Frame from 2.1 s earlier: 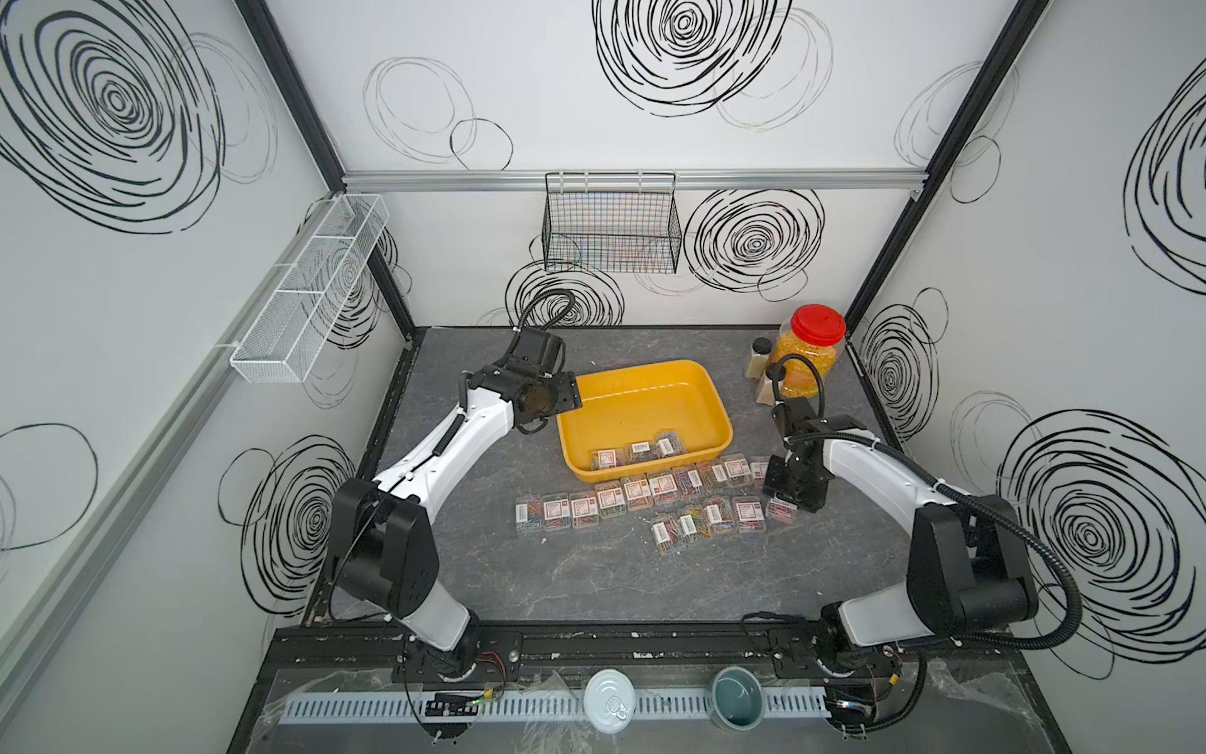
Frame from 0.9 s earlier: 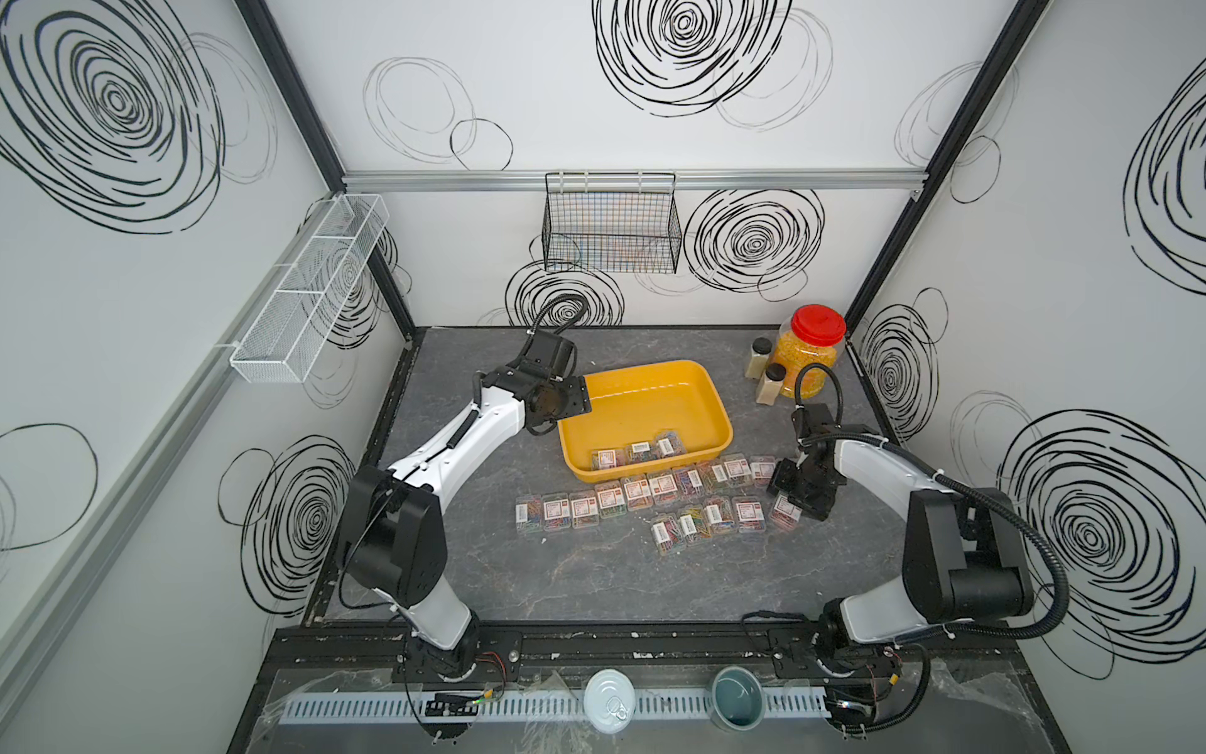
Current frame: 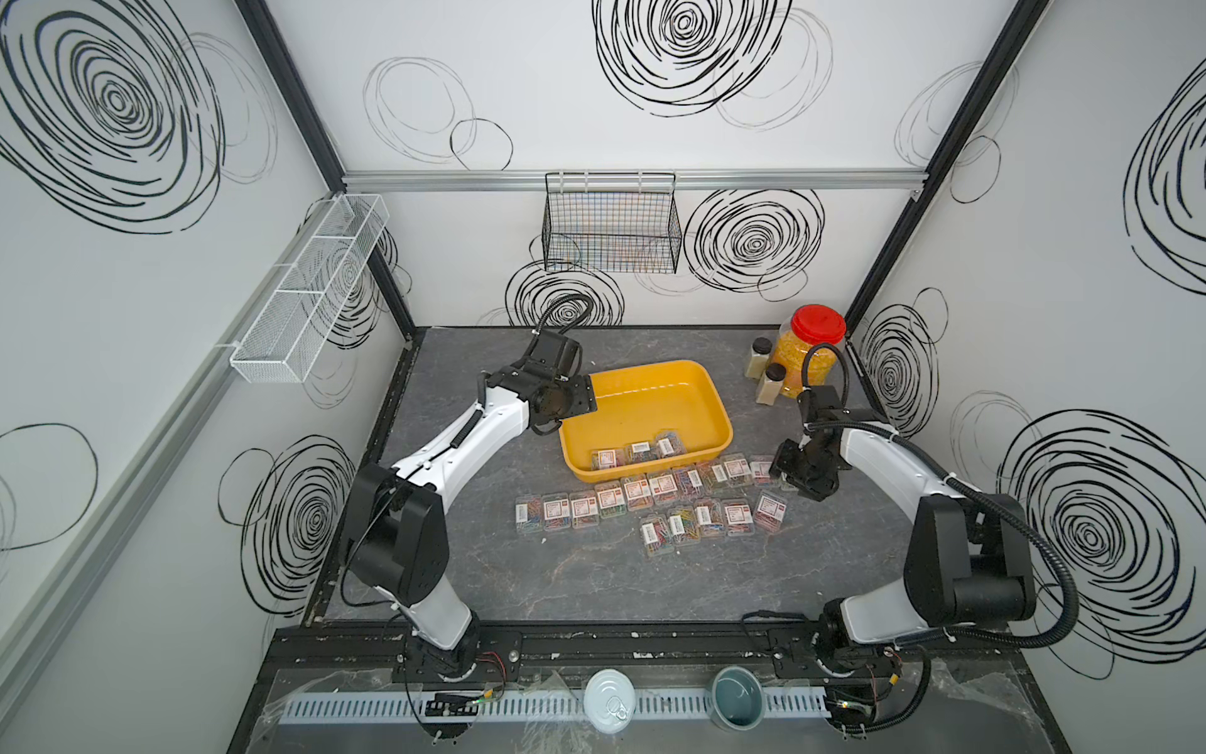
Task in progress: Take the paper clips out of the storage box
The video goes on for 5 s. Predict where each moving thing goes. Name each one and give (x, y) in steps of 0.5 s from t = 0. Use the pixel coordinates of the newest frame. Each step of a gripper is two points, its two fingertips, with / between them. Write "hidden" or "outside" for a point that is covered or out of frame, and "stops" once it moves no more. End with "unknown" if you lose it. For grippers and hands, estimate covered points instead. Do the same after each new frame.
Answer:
left gripper: (588, 381)/(594, 409) (594, 381)/(598, 409) (600, 381)/(604, 410) (600, 401)/(611, 426) (598, 430)/(619, 446) (596, 458)/(627, 466) (594, 459)/(623, 463) (593, 458)/(620, 460) (592, 451)/(618, 452) (590, 444)/(617, 444) (593, 453)/(615, 459)
right gripper: (774, 471)/(801, 488) (791, 480)/(816, 501) (775, 491)/(801, 508) (768, 472)/(794, 487) (766, 442)/(793, 458) (765, 413)/(791, 428) (764, 410)/(790, 425) stops

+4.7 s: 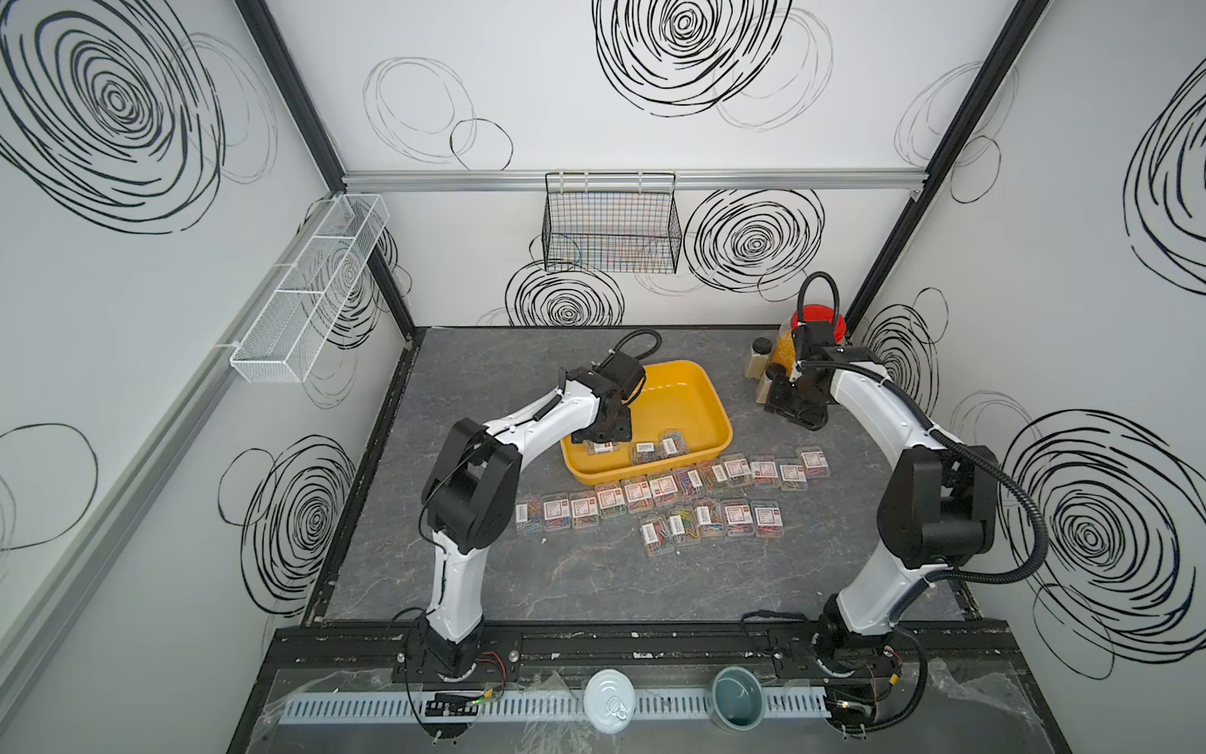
clear paper clip box with red label: (603, 445) hidden hidden hidden hidden hidden hidden (624, 545) stops
left gripper: (590, 441)/(616, 441) (595, 464)/(615, 474) (612, 515)/(629, 526) (618, 534)/(638, 545) (621, 537)/(642, 548) (620, 537)/(643, 550) (613, 536)/(638, 547) (610, 534)/(635, 540) (613, 534)/(633, 540) (610, 539)/(628, 545) (610, 544)/(626, 549)
right gripper: (767, 407)/(791, 422) (765, 397)/(788, 411) (739, 404)/(761, 416) (743, 420)/(769, 430) (744, 424)/(771, 433) (744, 426)/(771, 436) (744, 428)/(771, 437) (744, 428)/(771, 437) (747, 432)/(773, 442) (751, 439)/(777, 448) (753, 441)/(779, 451)

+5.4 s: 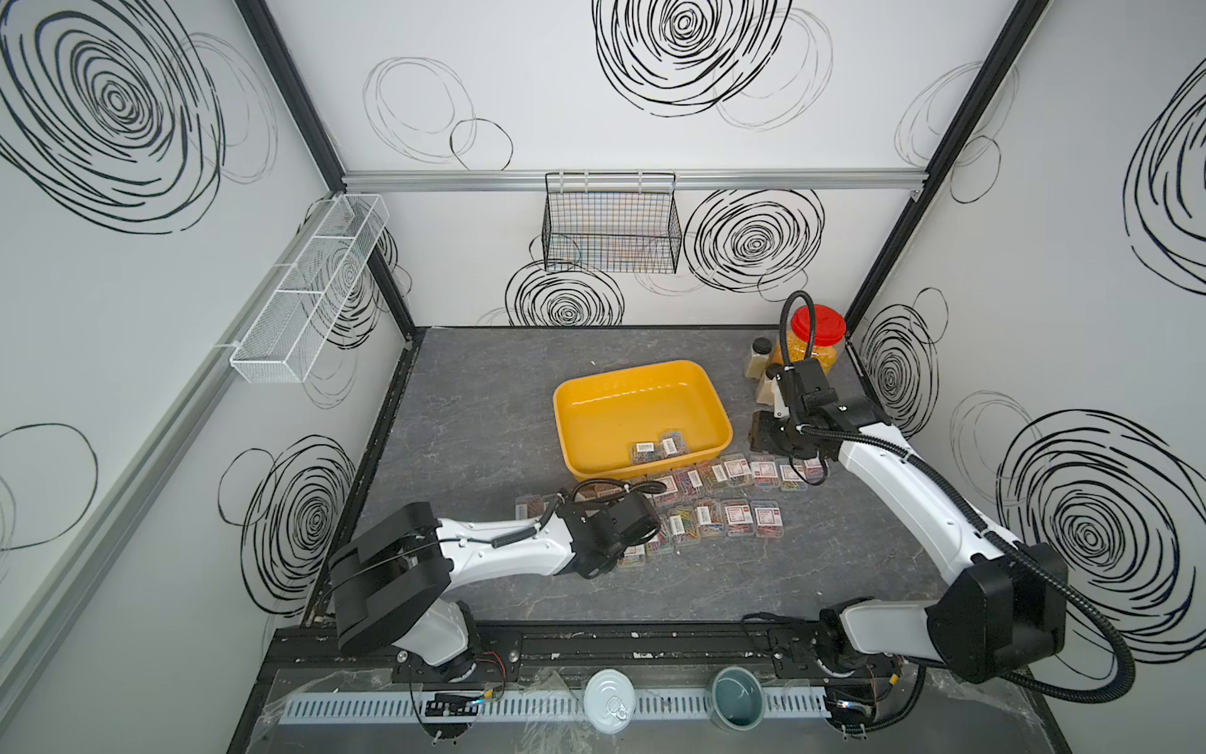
clear paper clip box with barcode: (671, 445) (671, 445) (671, 445) (671, 445) (671, 445) (695, 442) (736, 437) (770, 467) (794, 510) stops
left gripper: (610, 547)/(624, 552) (577, 484)/(596, 494) (528, 398)/(541, 417) (530, 383)/(543, 402) (530, 379)/(541, 397) (537, 379)/(549, 398) (551, 382)/(562, 400) (560, 383)/(570, 402) stops
right gripper: (754, 443)/(780, 452) (709, 434)/(735, 439) (673, 426)/(701, 432) (660, 435)/(688, 441) (660, 441)/(686, 442) (684, 437)/(710, 438) (724, 426)/(751, 431) (757, 454)/(785, 460) (779, 497)/(810, 505) stops

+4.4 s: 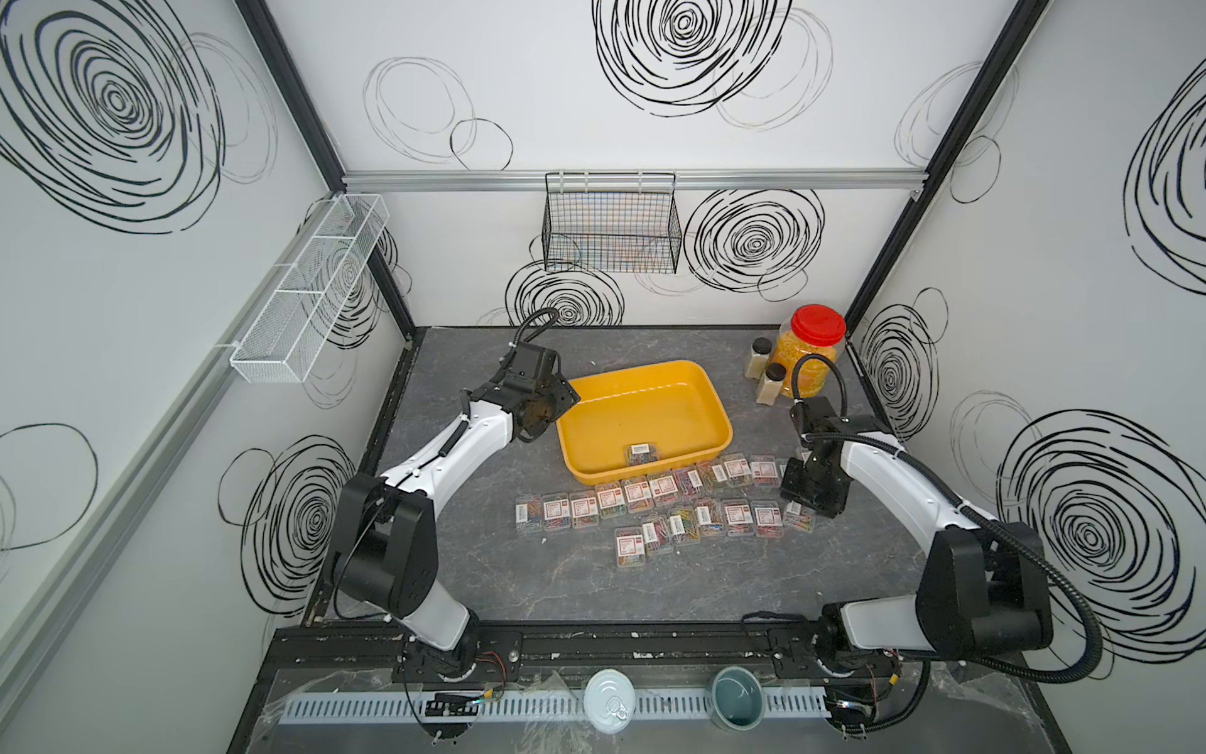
right gripper: (784, 500)/(814, 511) (779, 496)/(809, 508) (774, 493)/(803, 506) (792, 497)/(820, 512) (803, 502)/(832, 519) (794, 504)/(822, 520) (778, 505)/(806, 518) (775, 500)/(806, 516) (772, 495)/(805, 514) (767, 490)/(799, 509) (761, 488)/(791, 507)

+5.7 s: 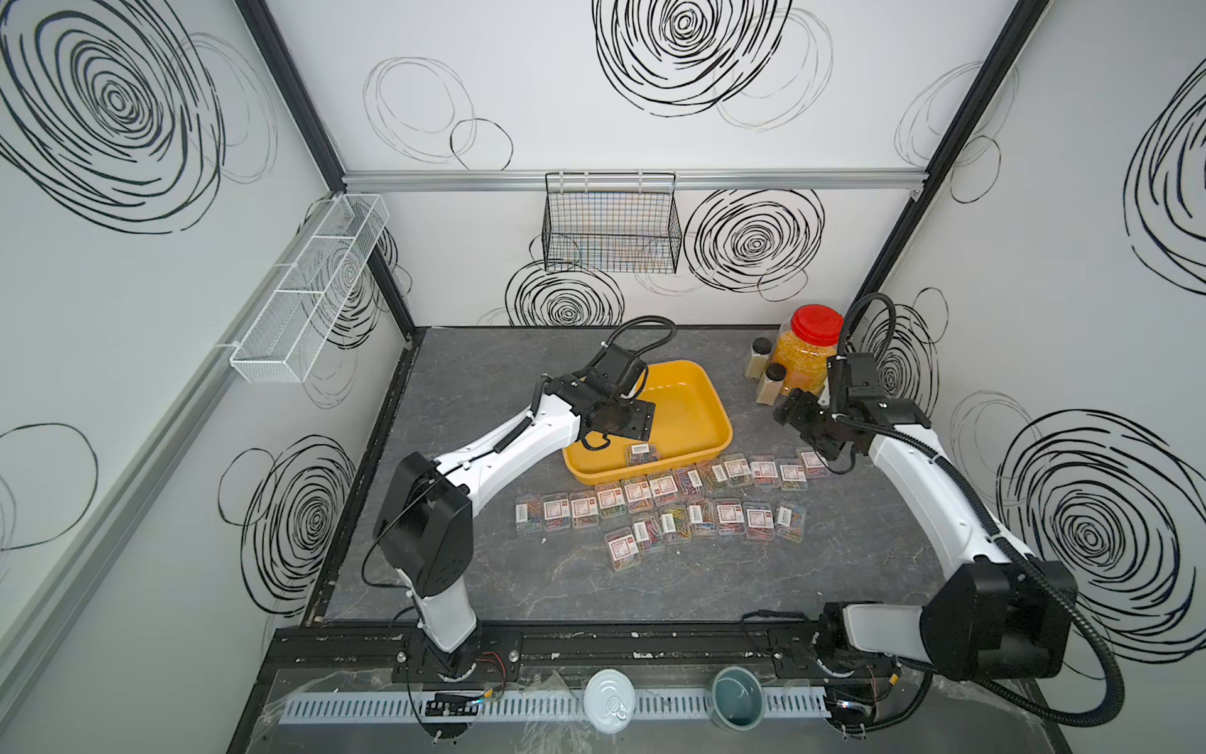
left gripper: (652, 405)/(646, 439) (637, 431)/(658, 439) (626, 454)/(663, 449) (626, 460)/(658, 454) (627, 458)/(656, 454) (612, 445)/(637, 447) (595, 460)/(618, 467) (585, 538)/(608, 543) (581, 556)/(606, 560) stops
right gripper: (776, 413)/(799, 426) (774, 396)/(797, 410) (773, 388)/(795, 402) (774, 392)/(797, 405) (774, 392)/(797, 405) (768, 391)/(791, 403) (755, 391)/(777, 402) (740, 405)/(762, 414) (744, 417)/(767, 427) stops

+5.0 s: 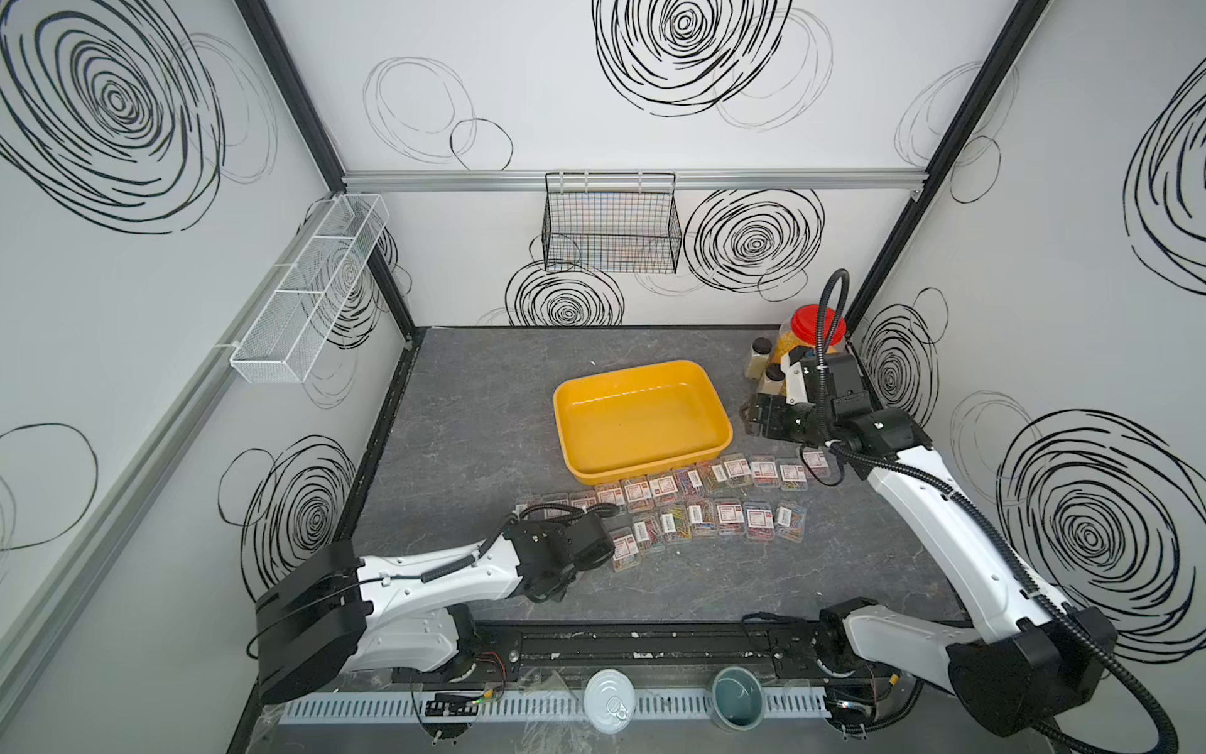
left gripper: (573, 552)/(599, 560) (571, 548)/(598, 550) (568, 544)/(596, 540) (568, 543)/(594, 536) (568, 549)/(592, 543) (570, 555)/(591, 549) (570, 543)/(590, 539) (535, 483)/(562, 484) (472, 452)/(509, 452) (459, 451)/(509, 448) (446, 451)/(509, 444)
right gripper: (744, 424)/(767, 434) (744, 424)/(767, 434) (744, 424)/(767, 434) (744, 425)/(767, 434) (744, 427)/(767, 436) (745, 428)/(767, 438) (751, 419)/(773, 429) (772, 379)/(793, 390) (783, 396)/(807, 410) (781, 417)/(808, 432) (779, 437)/(810, 454)

